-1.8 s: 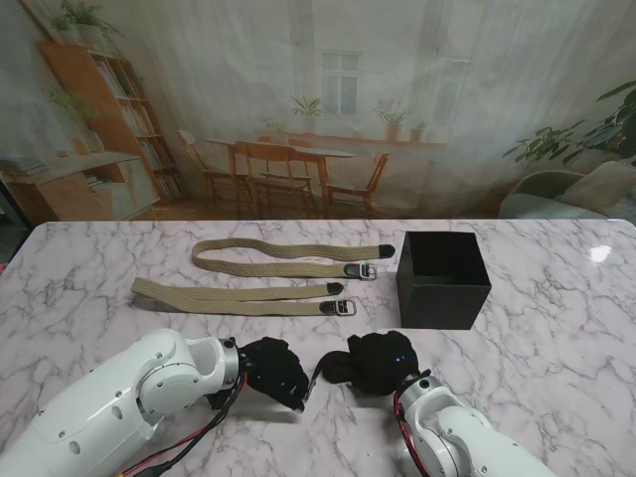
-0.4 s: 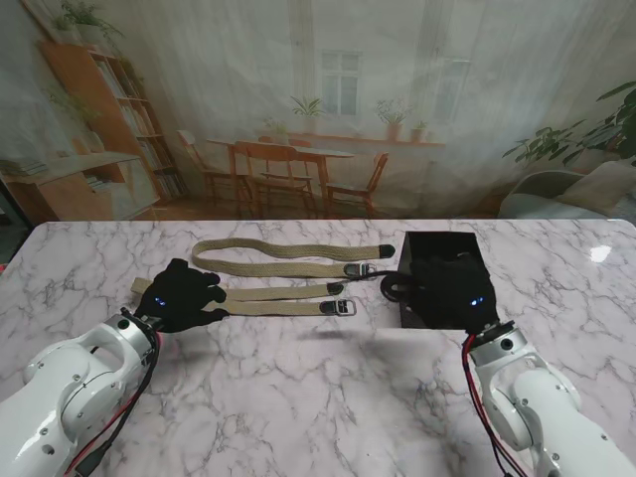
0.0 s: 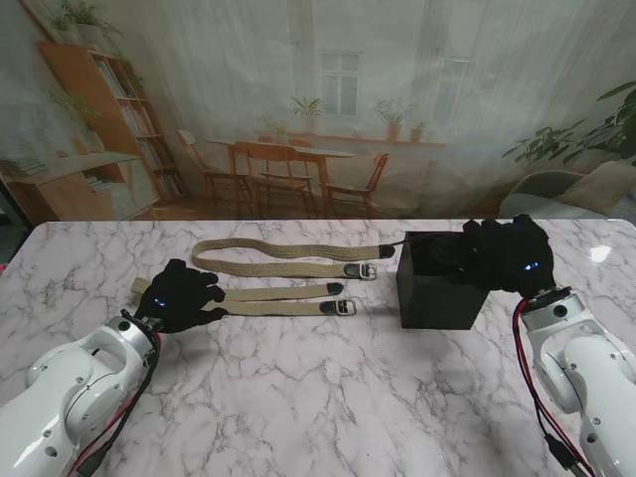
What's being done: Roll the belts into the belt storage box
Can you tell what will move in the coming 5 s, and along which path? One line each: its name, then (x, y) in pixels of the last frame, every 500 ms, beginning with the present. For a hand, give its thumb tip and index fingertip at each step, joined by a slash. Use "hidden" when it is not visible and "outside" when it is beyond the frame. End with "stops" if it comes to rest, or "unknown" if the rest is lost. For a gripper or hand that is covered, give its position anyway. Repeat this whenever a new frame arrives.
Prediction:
dark rolled belt: (449, 252) (465, 254) (455, 258) (443, 262) (433, 268) (432, 275) (434, 280) (434, 281) hidden hidden hidden
left robot hand: (226, 312)/(221, 297) (225, 315)/(220, 300) (224, 316)/(219, 300) (224, 317)/(219, 301) (225, 317)/(220, 301) (226, 317)/(221, 302) (226, 317)/(221, 302) (228, 315)/(225, 297) (230, 312)/(227, 294) (203, 297)/(199, 279) (166, 279)/(162, 261)
right robot hand: (453, 275)/(450, 247) (480, 268)/(477, 242) (463, 274)/(453, 243) (447, 277)/(438, 246) (433, 278)/(422, 250) (430, 283)/(420, 249) (441, 278)/(431, 227) (442, 253)/(425, 210) (377, 287)/(371, 248) (374, 298)/(371, 260) (387, 305)/(385, 266)

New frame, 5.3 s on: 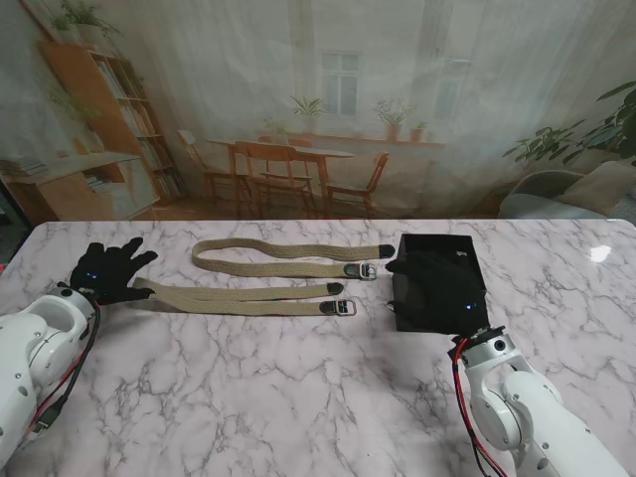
khaki woven belt: (245, 299) (245, 299) (244, 299) (238, 307) (249, 310) (257, 315) (265, 320) (271, 325) (271, 327) (273, 328) (280, 329)
left robot hand: (153, 292)/(156, 255) (154, 304)/(159, 276) (146, 302)/(152, 279) (148, 289)/(158, 273) (167, 291)/(182, 275) (191, 298)/(208, 283) (216, 304)/(234, 290) (235, 305)/(255, 291) (225, 299)/(243, 285) (213, 296)/(229, 283) (191, 307)/(204, 295)
right robot hand: (390, 305)/(387, 266) (390, 305)/(388, 266) (391, 305)/(389, 266) (392, 306)/(390, 268) (365, 328)/(367, 294) (330, 335)/(332, 294) (295, 342)/(296, 293) (264, 357)/(262, 302) (264, 361)/(265, 326) (274, 363)/(277, 343) (330, 352)/(329, 338)

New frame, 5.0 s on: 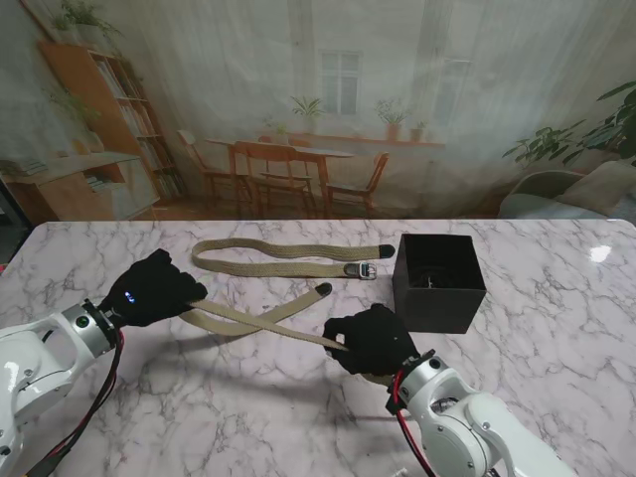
khaki woven belt: (280, 329) (272, 337) (265, 344) (261, 349) (281, 362) (286, 365) (286, 363) (288, 364) stops
left robot hand: (191, 307)/(204, 295) (169, 315)/(179, 304) (147, 321)/(155, 311) (125, 324)/(136, 311) (109, 326)/(115, 316) (109, 330)/(111, 315) (141, 318)/(142, 302) (184, 304)/(186, 287) (211, 304)/(212, 288) (224, 308)/(225, 292) (227, 310)/(227, 295)
right robot hand: (330, 352)/(329, 338) (370, 358)/(367, 344) (405, 363)/(402, 349) (427, 366)/(424, 353) (447, 370)/(444, 356) (450, 371)/(447, 358) (444, 380)/(446, 366) (441, 379)/(446, 360) (448, 380)/(450, 361) (449, 379)/(446, 362) (442, 371)/(439, 351)

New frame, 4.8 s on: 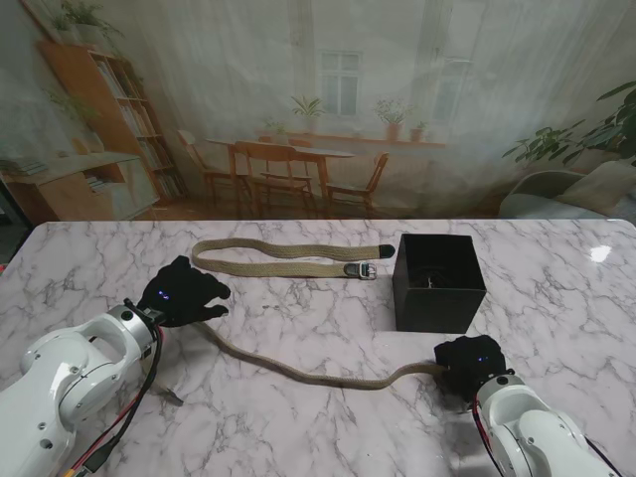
right robot hand: (443, 377)/(439, 361) (441, 363)/(439, 339) (466, 366)/(442, 342) (479, 384)/(442, 359) (476, 394)/(433, 361) (476, 397)/(424, 353) (466, 396)/(429, 359) (453, 397)/(436, 376) (442, 394)/(439, 378) (433, 391)/(435, 376) (425, 386)/(423, 367)

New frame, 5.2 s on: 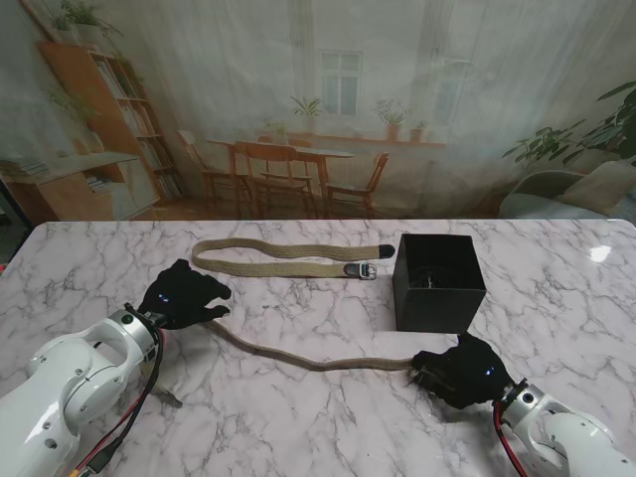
khaki woven belt: (294, 358) (295, 352) (296, 347) (296, 346) (297, 345) (297, 345) (297, 345) (298, 349) stops
right robot hand: (422, 383)/(415, 362) (429, 377)/(413, 361) (432, 380)/(424, 369) (423, 411)/(428, 377) (434, 401)/(428, 377) (442, 395)/(428, 380) (439, 399)/(426, 387) (430, 396)/(422, 376) (423, 386)/(411, 368) (420, 392)/(408, 372) (426, 411)/(414, 379)

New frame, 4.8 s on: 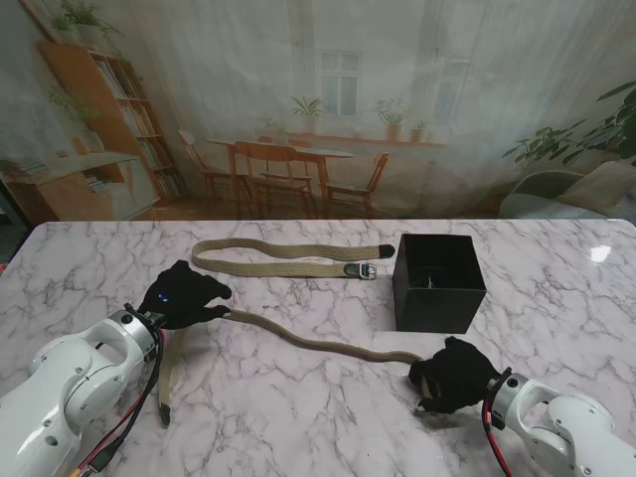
right robot hand: (420, 406)/(414, 379) (432, 416)/(414, 379) (442, 399)/(416, 378) (439, 397)/(417, 382) (435, 399)/(415, 384) (425, 393)/(404, 372) (417, 387)/(394, 365) (416, 385)/(399, 364) (420, 397)/(407, 375) (435, 397)/(409, 376) (437, 398)/(411, 381)

